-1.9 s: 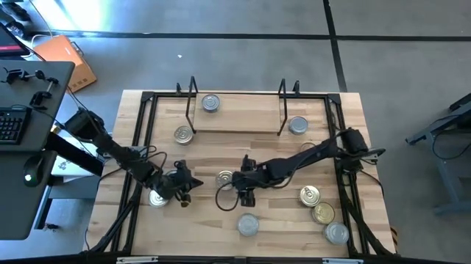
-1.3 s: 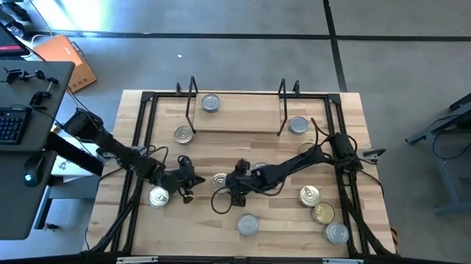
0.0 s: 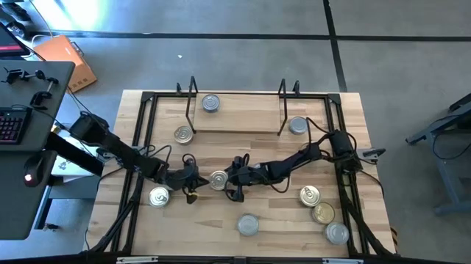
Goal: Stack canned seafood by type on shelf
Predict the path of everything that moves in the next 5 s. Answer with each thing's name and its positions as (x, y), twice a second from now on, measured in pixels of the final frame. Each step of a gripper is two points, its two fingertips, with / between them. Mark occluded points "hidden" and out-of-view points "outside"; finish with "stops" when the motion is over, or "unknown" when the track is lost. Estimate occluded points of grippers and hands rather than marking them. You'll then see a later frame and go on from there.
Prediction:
silver pull-tab can: (219, 180) (219, 180) (219, 180) (217, 180) (216, 179) (216, 177) (222, 170) (231, 135) (237, 108) (238, 104) (238, 105)
robot's right gripper: (222, 189)/(223, 171) (222, 190)/(223, 173) (221, 188)/(222, 173) (222, 187)/(225, 174) (223, 190)/(224, 175) (218, 189)/(220, 171) (223, 183)/(227, 167) (228, 140)/(238, 129) (235, 111)/(245, 102) (236, 108)/(246, 99) (235, 112)/(244, 102)

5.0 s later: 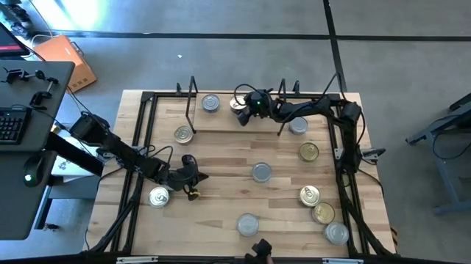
robot's right gripper: (235, 112)/(244, 102) (234, 116)/(243, 105) (234, 115)/(243, 103) (238, 119)/(245, 107) (240, 123)/(247, 109) (241, 122)/(248, 108) (245, 120)/(252, 106) (241, 115)/(245, 106) (233, 111)/(235, 108) (236, 105)/(237, 103) (237, 104)/(238, 103)

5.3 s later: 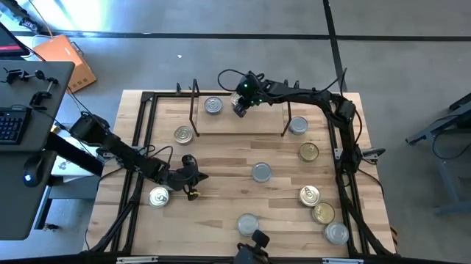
plain grey can: (261, 172) (261, 172) (261, 172) (261, 172) (261, 172) (261, 172) (259, 173) (256, 173) (249, 175) (248, 175) (244, 178)
robot's left gripper: (209, 176)/(209, 176) (209, 176)/(209, 176) (209, 176)/(209, 176) (209, 176)/(209, 176) (209, 176)/(209, 176) (212, 179)/(212, 179) (216, 179)/(216, 179) (227, 185)/(227, 185) (235, 184)/(235, 184) (237, 178)/(237, 178) (235, 176)/(235, 176)
robot's right gripper: (240, 103)/(241, 102) (240, 105)/(241, 104) (241, 106)/(242, 104) (241, 101)/(243, 98) (249, 143)/(249, 142) (266, 188)/(266, 186) (272, 174)/(273, 173) (265, 179)/(266, 178) (259, 179)/(260, 177) (257, 177)/(258, 176) (254, 185)/(255, 184)

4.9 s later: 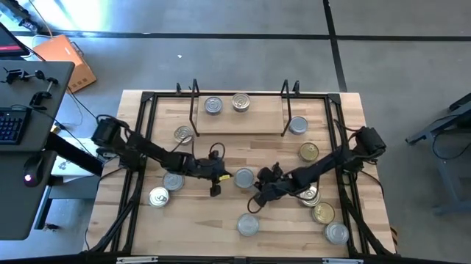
robot's left gripper: (233, 175)/(233, 175) (245, 169)/(245, 169) stops
robot's right gripper: (254, 185)/(255, 184) (252, 185)/(253, 183) (252, 188)/(253, 186) (251, 188)/(252, 187) (249, 198)/(250, 190) (250, 193)/(249, 184) (250, 191)/(250, 182) (249, 187)/(249, 177) (248, 189)/(247, 179) (248, 189)/(246, 178) (248, 181)/(247, 172)

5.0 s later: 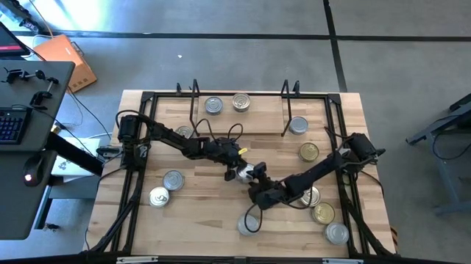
plain grey can: (246, 174) (244, 176) (250, 156) (256, 126) (261, 119) (261, 119) hidden hidden hidden hidden hidden
robot's left gripper: (243, 166)/(243, 166) (242, 168)/(242, 168) (228, 159)/(228, 159) (217, 163)/(217, 163) (206, 159)/(206, 159) (201, 163)/(201, 163) stops
robot's right gripper: (248, 181)/(247, 172) (246, 179)/(246, 174) (253, 163)/(254, 157) (258, 126)/(259, 121) (262, 120)/(264, 115) (262, 124)/(263, 119) (262, 127)/(263, 119) (264, 123)/(266, 115) (267, 118)/(269, 110) (267, 120)/(269, 109) (265, 121)/(268, 110)

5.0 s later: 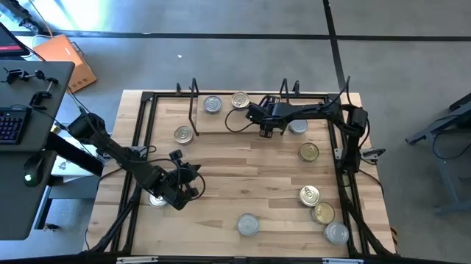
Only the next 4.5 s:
robot's right gripper: (266, 121)/(268, 110) (262, 123)/(265, 113) (265, 119)/(265, 118) (262, 114)/(262, 114) (266, 112)/(266, 112) (267, 112)/(267, 111) (264, 117)/(266, 110) (256, 122)/(259, 114) (232, 151)/(234, 143) (234, 189)/(235, 179)

